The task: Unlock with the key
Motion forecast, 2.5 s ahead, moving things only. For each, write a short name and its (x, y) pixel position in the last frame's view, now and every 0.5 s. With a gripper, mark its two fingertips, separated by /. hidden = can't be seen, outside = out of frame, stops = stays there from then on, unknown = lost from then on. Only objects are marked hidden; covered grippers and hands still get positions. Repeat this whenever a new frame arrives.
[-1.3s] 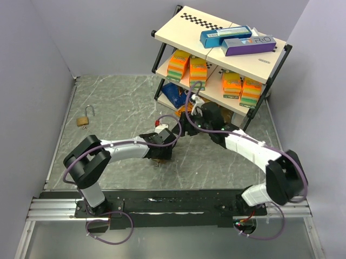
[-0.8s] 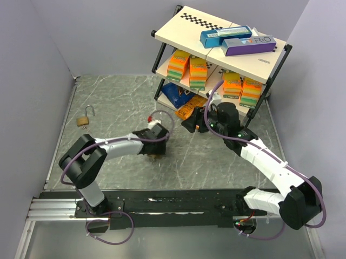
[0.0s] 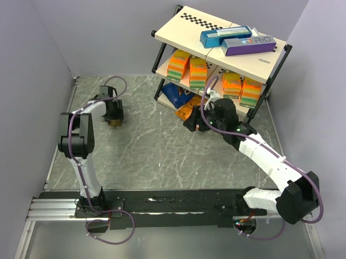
brass padlock with key: (114, 120) (106, 116) stops
robot's left gripper: (110, 121)/(121, 120) (101, 117)/(113, 116) (102, 119)/(113, 117) (99, 120)/(115, 117) (88, 92)/(107, 89) (76, 108)/(97, 103)
robot's right gripper: (184, 123)/(195, 122) (185, 123)/(195, 122) (184, 123)/(194, 122) (184, 123)/(194, 122) (189, 117)/(200, 115) (202, 121)/(214, 119)

